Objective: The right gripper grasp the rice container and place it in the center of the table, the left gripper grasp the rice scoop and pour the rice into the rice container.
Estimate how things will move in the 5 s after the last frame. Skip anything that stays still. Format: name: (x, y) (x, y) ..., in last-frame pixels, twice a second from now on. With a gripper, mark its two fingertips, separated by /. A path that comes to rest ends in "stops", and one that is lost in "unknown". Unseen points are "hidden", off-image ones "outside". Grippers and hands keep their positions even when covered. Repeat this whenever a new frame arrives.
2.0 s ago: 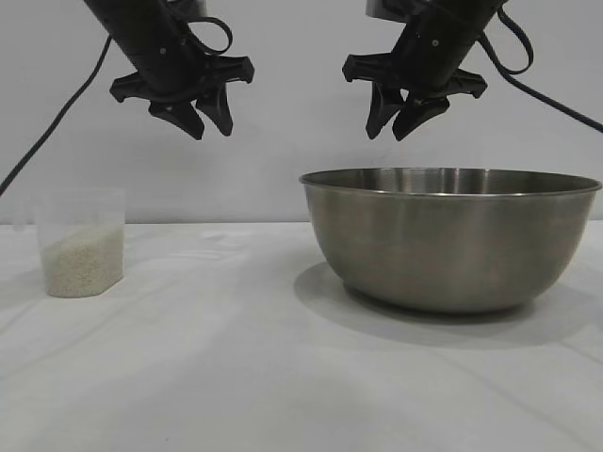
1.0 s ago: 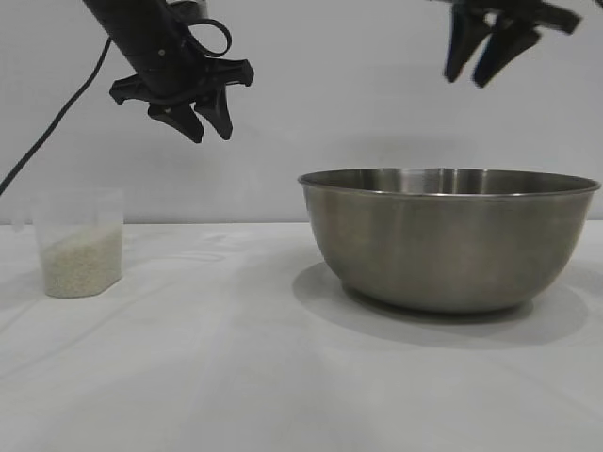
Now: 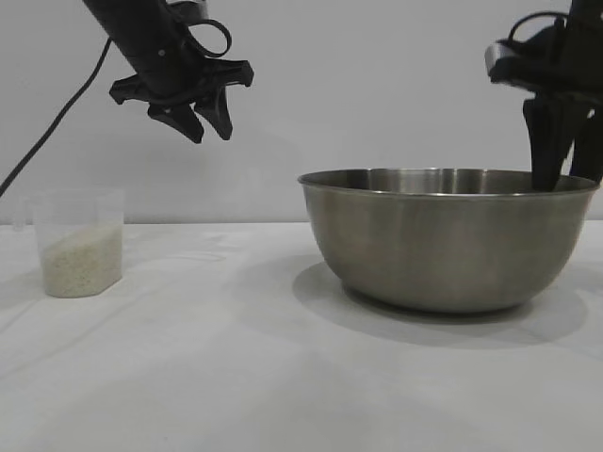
stainless steel bowl: (449, 238) (409, 240) (345, 247) stops
robot's left gripper: (211, 142)/(229, 139) (211, 144)/(229, 141) (211, 142)/(229, 139) (210, 139)/(228, 137) (210, 133)/(228, 131) (210, 128)/(228, 126) (209, 114)/(227, 111) (209, 110)/(227, 107) (207, 97)/(226, 95) (184, 57)/(204, 56) (42, 64)/(69, 64)
robot's right gripper: (544, 197)/(570, 204) (511, 225)/(511, 225) (428, 226)/(455, 232) (421, 135)/(459, 142) (588, 110)/outside outside outside stops

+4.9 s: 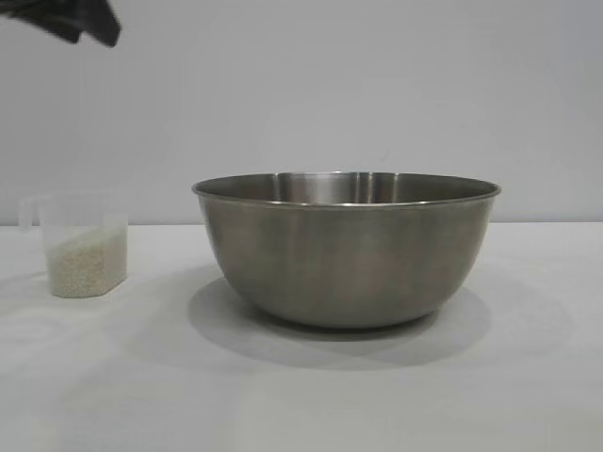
clear plastic rice scoop: (79, 243) (79, 243) (79, 243) (79, 243) (79, 243) (81, 243) (98, 240) (151, 150) (251, 69) (293, 153) (295, 159)
robot's left gripper: (81, 39)/(106, 41) outside outside outside/(17, 244) outside/(4, 270) (5, 255)/(30, 258) (52, 229)/(60, 229) (134, 140)/(134, 140) (274, 15)/(274, 15) (340, 96)/(340, 96) (348, 103)/(348, 103)

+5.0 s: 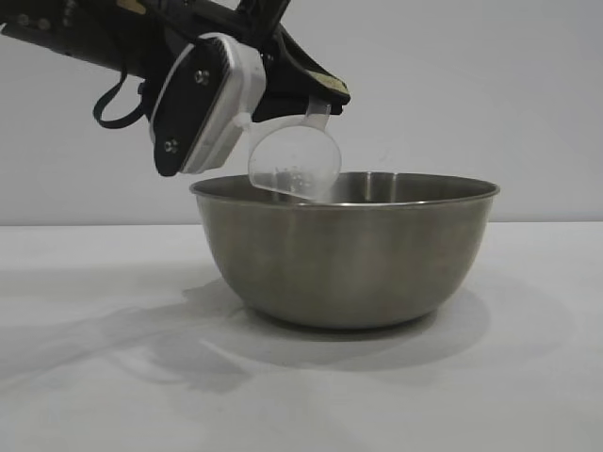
clear plastic rice scoop: (295, 159) (203, 64) (102, 152) (94, 227) (94, 247) stops
robot's left gripper: (348, 103)/(348, 103) (227, 25)/(227, 25) (67, 137)/(67, 137) (60, 237)/(60, 237) (20, 260)/(35, 260) outside outside outside stops

